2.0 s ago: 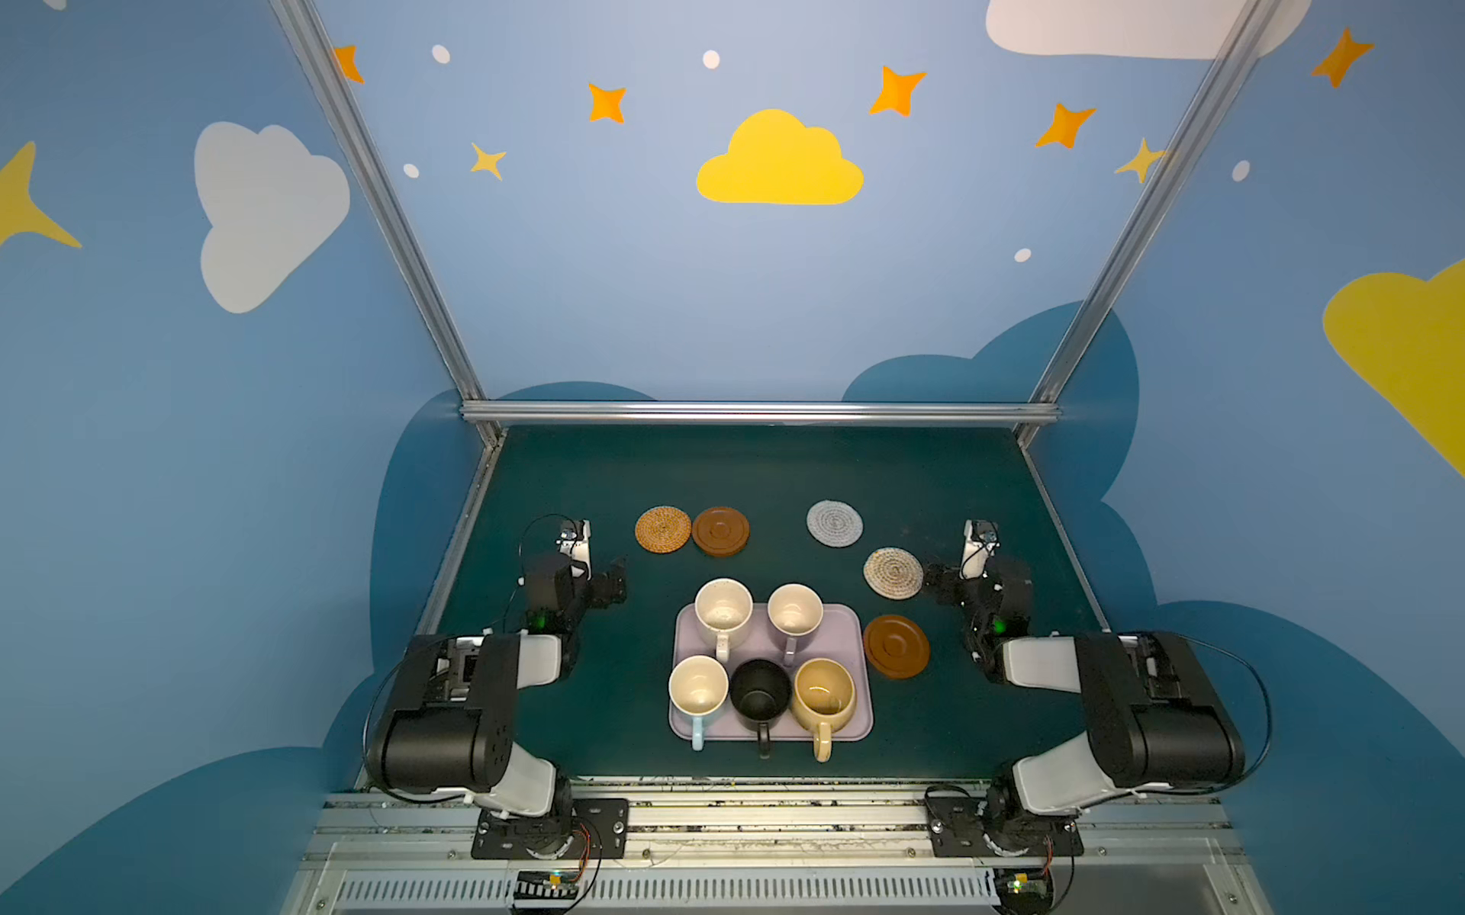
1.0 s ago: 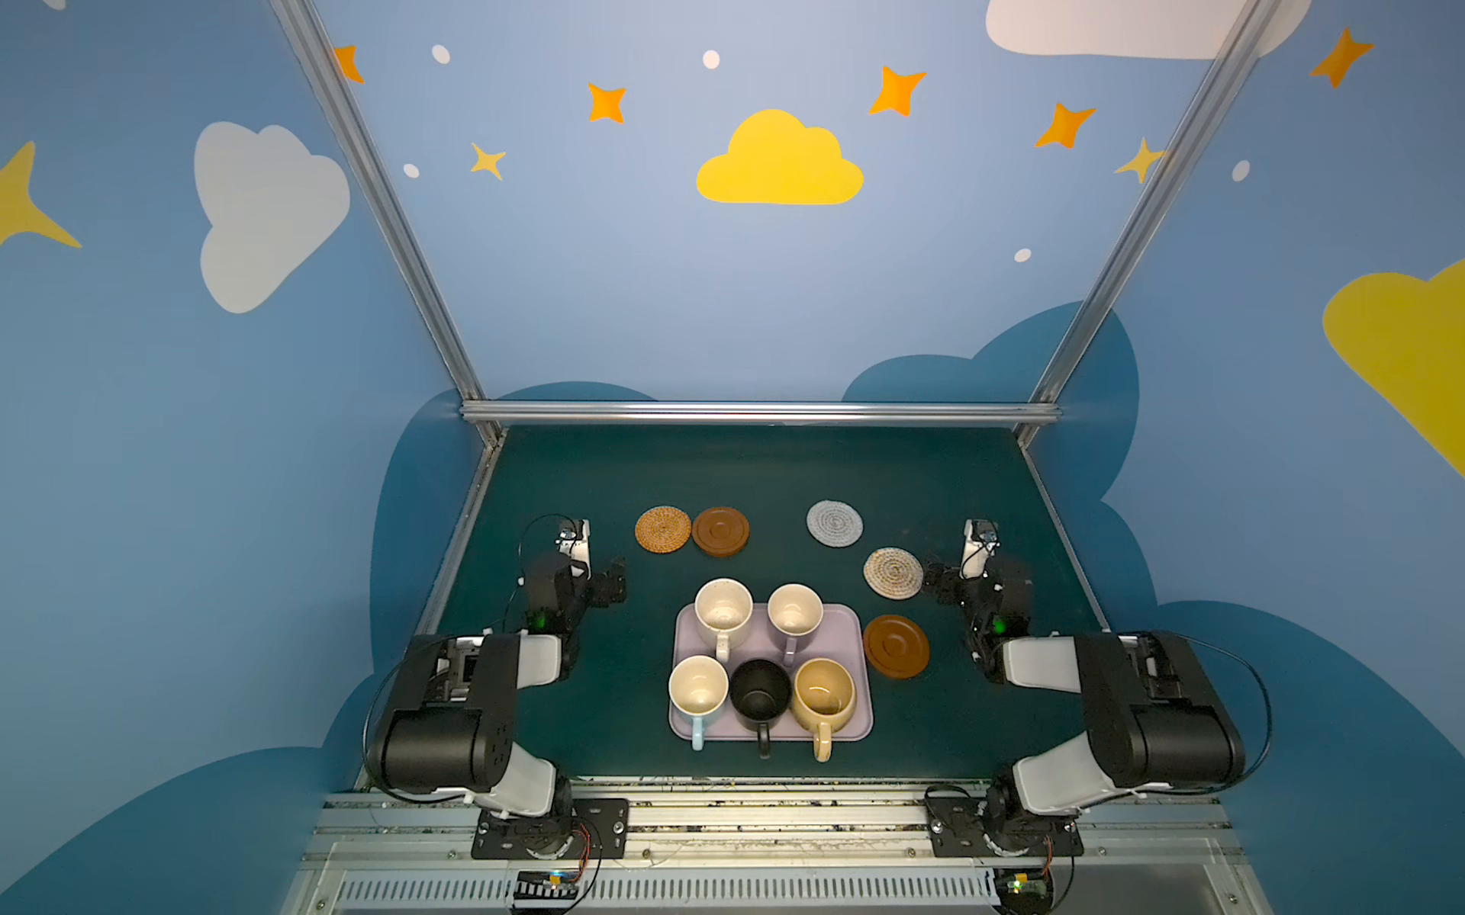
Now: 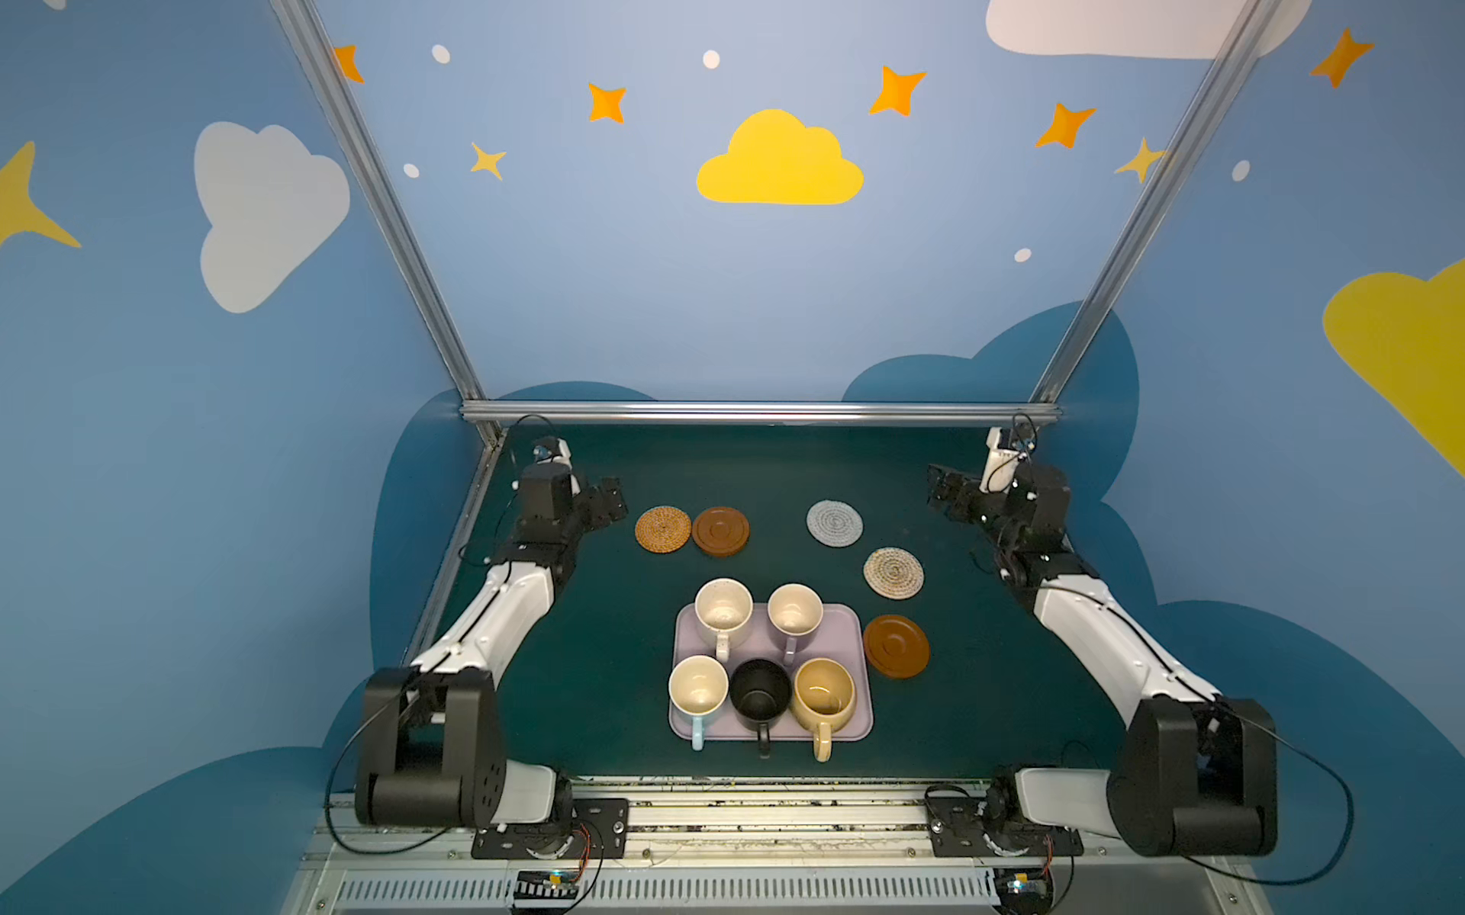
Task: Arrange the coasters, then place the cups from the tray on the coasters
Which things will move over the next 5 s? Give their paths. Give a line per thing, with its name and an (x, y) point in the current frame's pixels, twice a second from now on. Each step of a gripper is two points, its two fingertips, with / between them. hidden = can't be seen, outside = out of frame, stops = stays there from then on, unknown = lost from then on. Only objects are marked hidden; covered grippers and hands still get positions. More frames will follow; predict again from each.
robot's left gripper: (565, 498)/(619, 483) (624, 511)/(664, 502) (633, 520)/(665, 517) (630, 531)/(660, 531) (626, 544)/(653, 542) (623, 547)/(654, 545) (626, 517)/(678, 510) (673, 502)/(717, 496) (694, 514)/(726, 514) (699, 524)/(726, 529) (699, 538)/(724, 543)
robot's right gripper: (926, 470)/(975, 477) (820, 464)/(862, 466) (775, 490)/(813, 489) (768, 495)/(804, 493) (764, 499)/(800, 497) (765, 504)/(801, 501) (779, 502)/(819, 498) (783, 508)/(821, 503) (783, 516)/(821, 512) (793, 525)/(832, 522) (801, 521)/(840, 521)

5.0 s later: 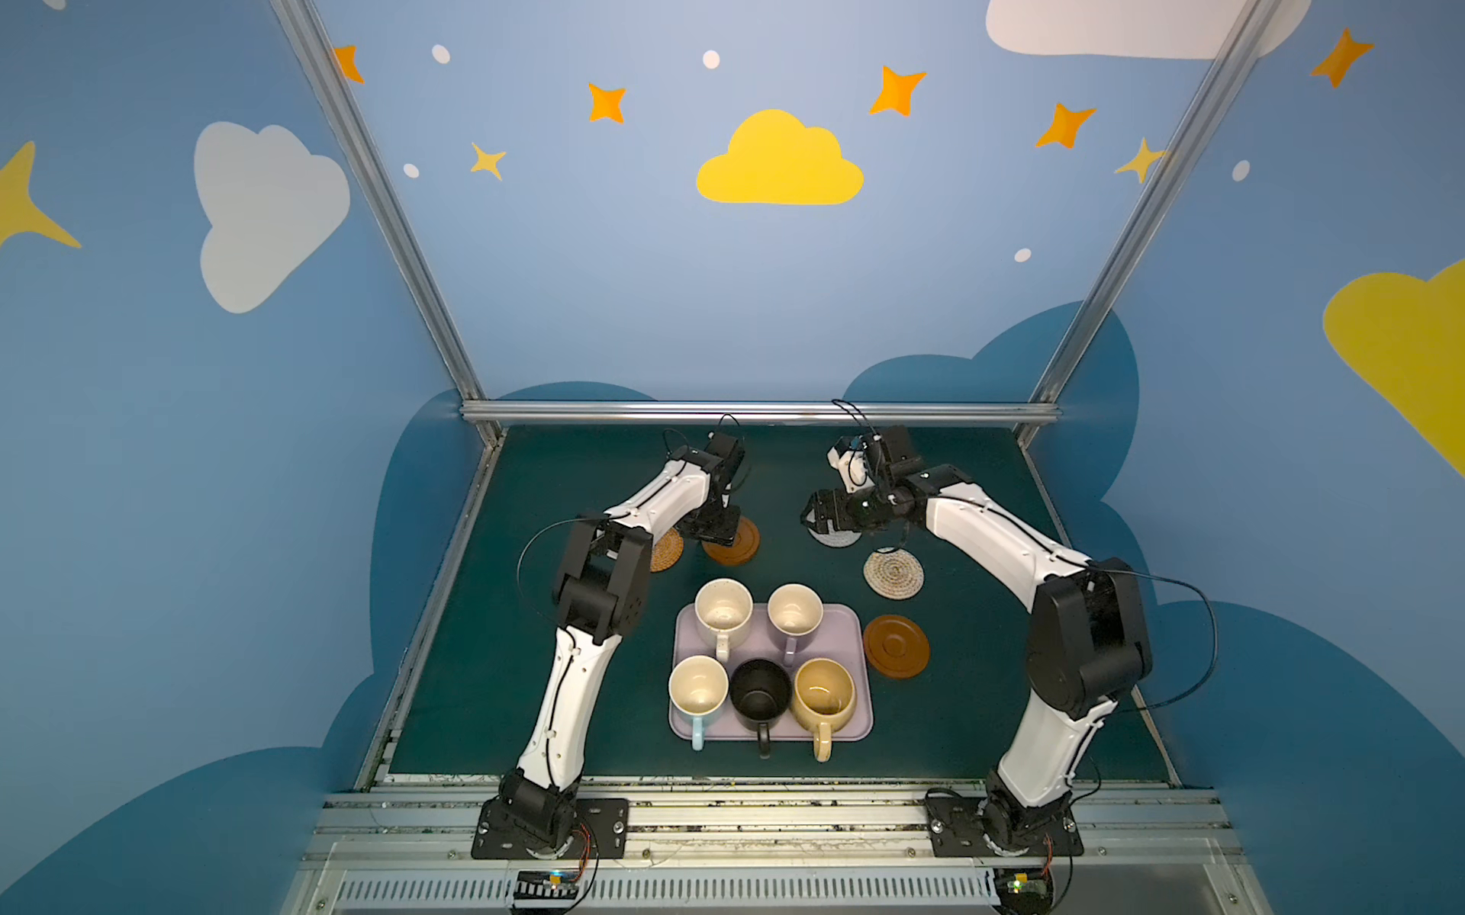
blue-grey woven coaster: (835, 524) (835, 524) (835, 524) (835, 524) (835, 524) (835, 524) (835, 524) (831, 524) (825, 526) (816, 535) (810, 543)
robot's left gripper: (699, 538)/(724, 543) (699, 540)/(724, 544) (693, 546)/(718, 550) (687, 538)/(723, 543) (697, 503)/(747, 502) (741, 499)/(785, 493) (741, 504)/(786, 498) (741, 509)/(785, 503) (731, 524)/(774, 517) stops
robot's right gripper: (801, 521)/(840, 521) (802, 523)/(841, 523) (802, 522)/(841, 522) (806, 522)/(845, 521) (825, 521)/(869, 519) (843, 503)/(882, 505) (830, 512)/(870, 515) (824, 523)/(856, 523) (820, 532)/(847, 529) (812, 543)/(837, 539) (808, 553)/(833, 549)

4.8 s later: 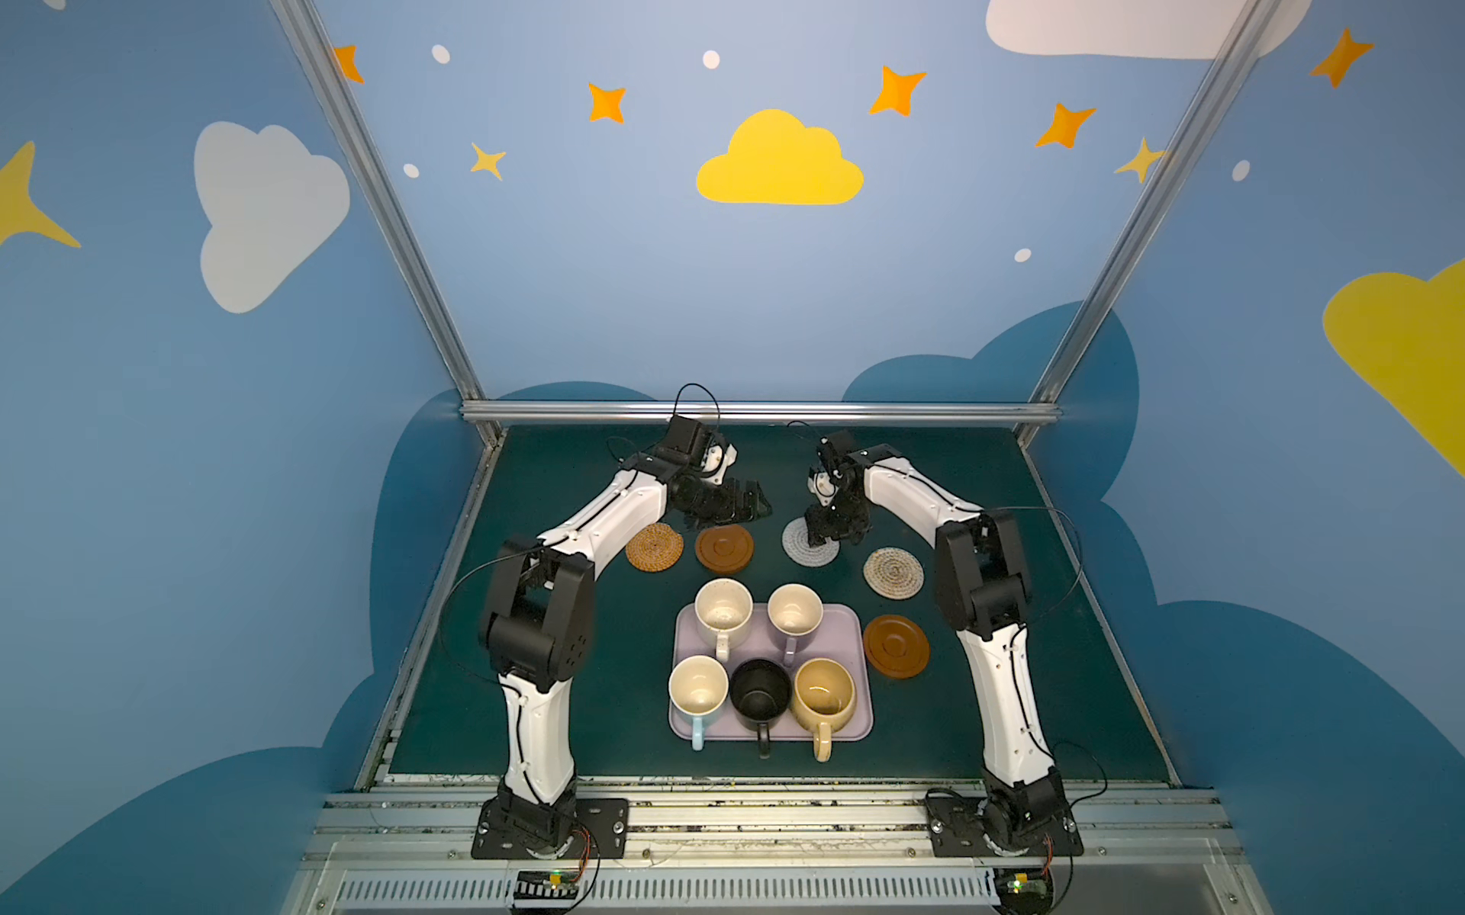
robot's left gripper: (726, 519)/(770, 512) (726, 518)/(770, 511) (724, 522)/(768, 514) (724, 521)/(768, 513) (722, 508)/(767, 501) (768, 499)/(815, 505) (783, 516)/(830, 524) (781, 515)/(828, 521) (770, 517)/(817, 522) stops
robot's right gripper: (808, 550)/(834, 546) (806, 552)/(833, 548) (805, 553)/(833, 550) (803, 554)/(833, 551) (809, 535)/(850, 533) (890, 536)/(942, 541) (884, 582)/(924, 591) (886, 581)/(922, 588) (886, 576)/(918, 581) (881, 557)/(911, 562) (879, 558)/(911, 563)

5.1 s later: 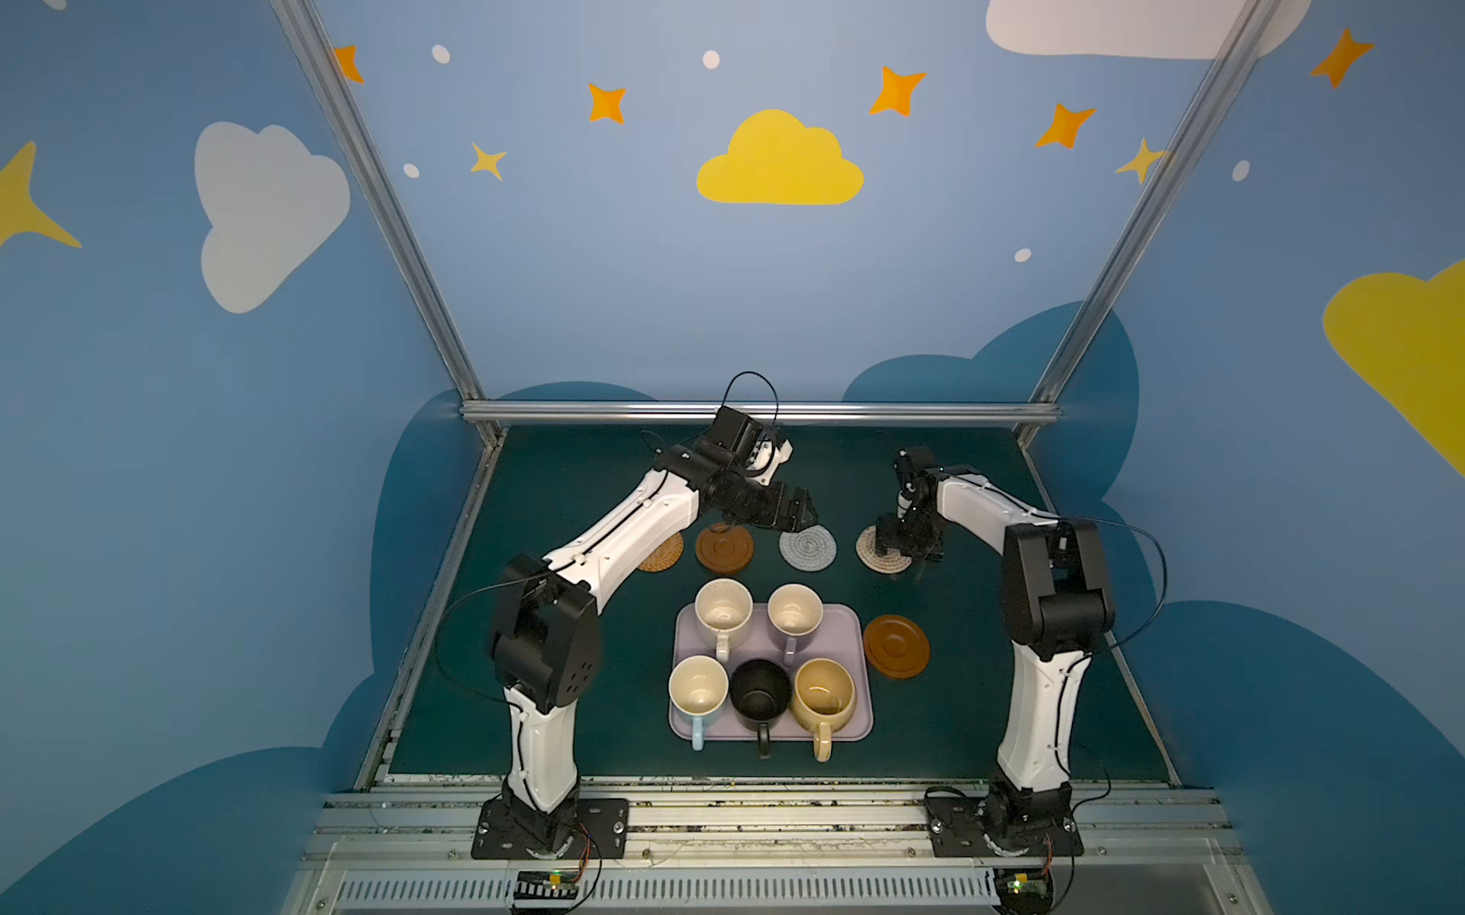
brown wooden coaster: (895, 645) (895, 645) (895, 645) (895, 645) (895, 645) (897, 643) (899, 643) (906, 640) (919, 631) (944, 605) (954, 574)
robot's left gripper: (768, 515)/(815, 520) (765, 507)/(814, 513) (810, 517)/(858, 536) (814, 535)/(862, 553) (807, 541)/(856, 557) (801, 538)/(850, 553) stops
robot's right gripper: (878, 557)/(912, 562) (886, 550)/(934, 556) (901, 618)/(946, 623) (898, 643)/(931, 649) (903, 648)/(930, 652) (915, 636)/(942, 639) (913, 629)/(941, 633) (905, 645)/(932, 646) (926, 631)/(953, 634) (951, 607)/(977, 611) (957, 575)/(982, 579)

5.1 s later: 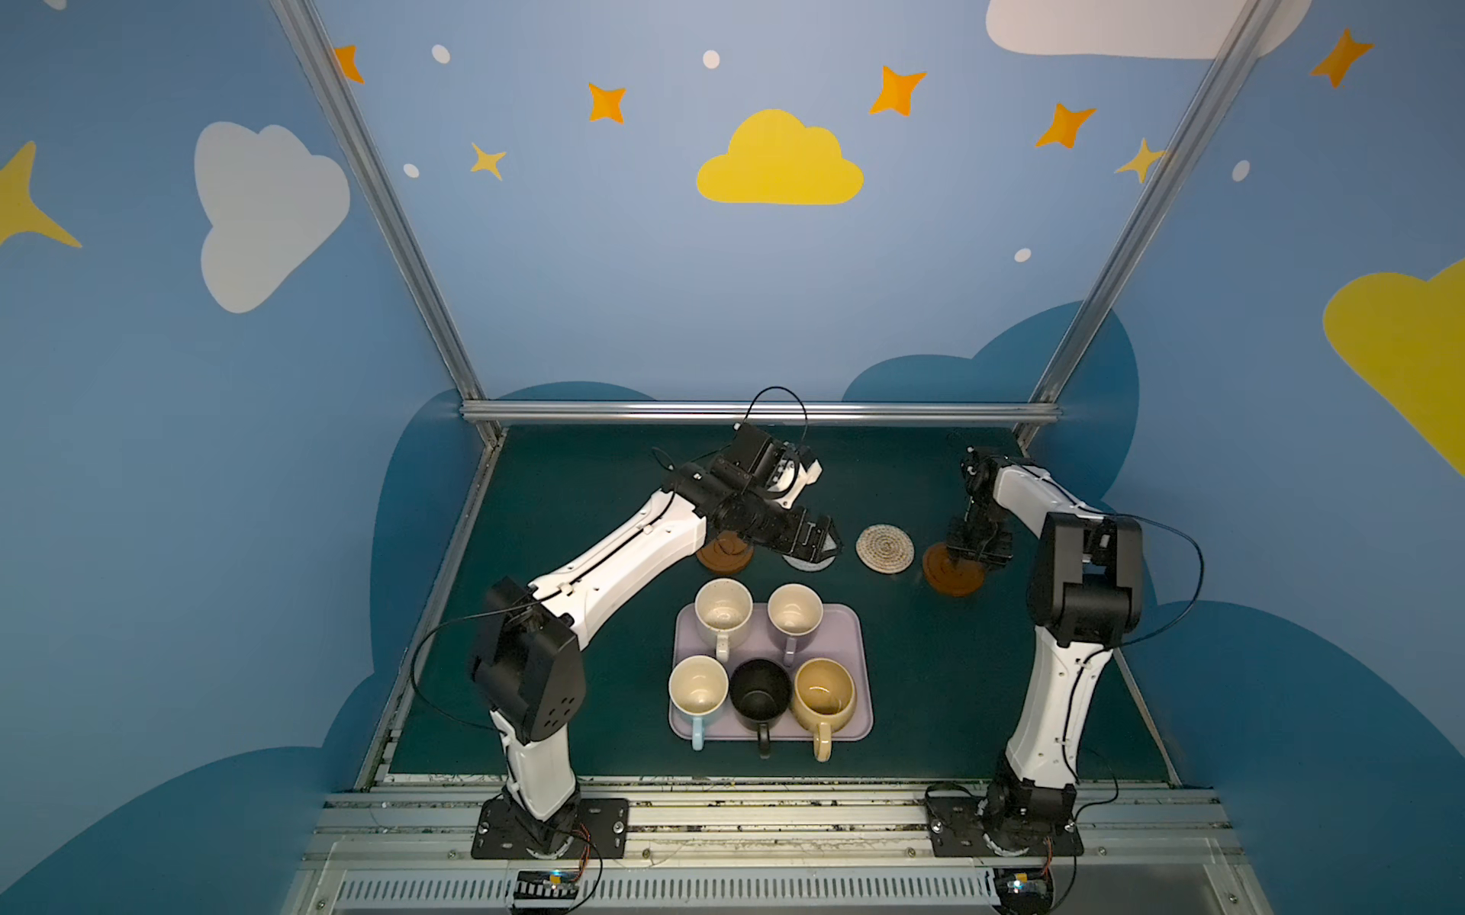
brown wooden coaster: (955, 567) (951, 556) (945, 549) (939, 545) (936, 544) (936, 544) (944, 546) (944, 549) (941, 551) (941, 551) hidden
robot's left gripper: (792, 536)/(840, 548) (782, 542)/(830, 553) (778, 541)/(827, 551) (776, 539)/(824, 549) (776, 539)/(824, 547) (776, 538)/(824, 547) (776, 537)/(824, 546) (776, 537)/(824, 546) (767, 528)/(817, 537) (714, 546)/(770, 554) (682, 609)/(734, 610)
robot's right gripper: (956, 570)/(982, 575) (952, 557)/(978, 562) (939, 545)/(964, 549) (926, 546)/(949, 549) (926, 549)/(949, 551) (933, 551)/(957, 554) (941, 554)/(966, 558) (936, 552)/(964, 556) (932, 524)/(971, 532) (906, 502)/(957, 509) (824, 549)/(866, 551)

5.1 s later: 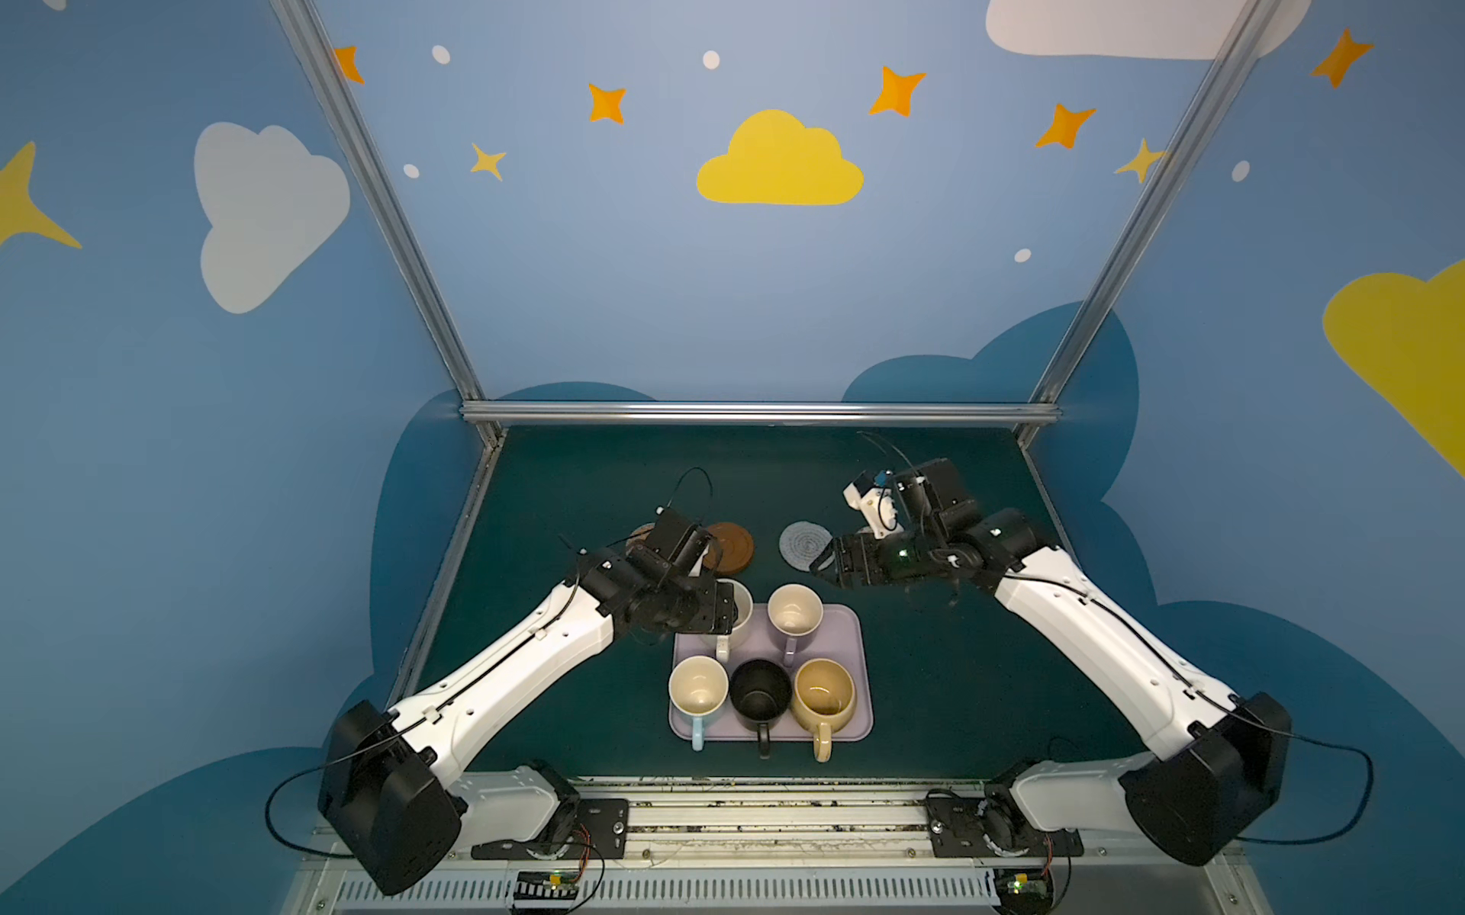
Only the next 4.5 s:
robot's left gripper: (687, 615)/(736, 616) (702, 632)/(742, 633) (696, 640)/(740, 641) (704, 642)/(734, 644) (705, 645)/(733, 648) (711, 648)/(732, 651) (716, 649)/(731, 651) (717, 649)/(727, 651) (718, 644)/(728, 645) (713, 624)/(724, 625)
robot's right gripper: (808, 567)/(850, 565) (770, 602)/(811, 591) (764, 611)/(805, 599) (763, 611)/(805, 599) (765, 610)/(807, 599) (765, 613)/(808, 602) (766, 615)/(809, 604) (766, 615)/(809, 604) (762, 613)/(802, 601) (760, 607)/(799, 595)

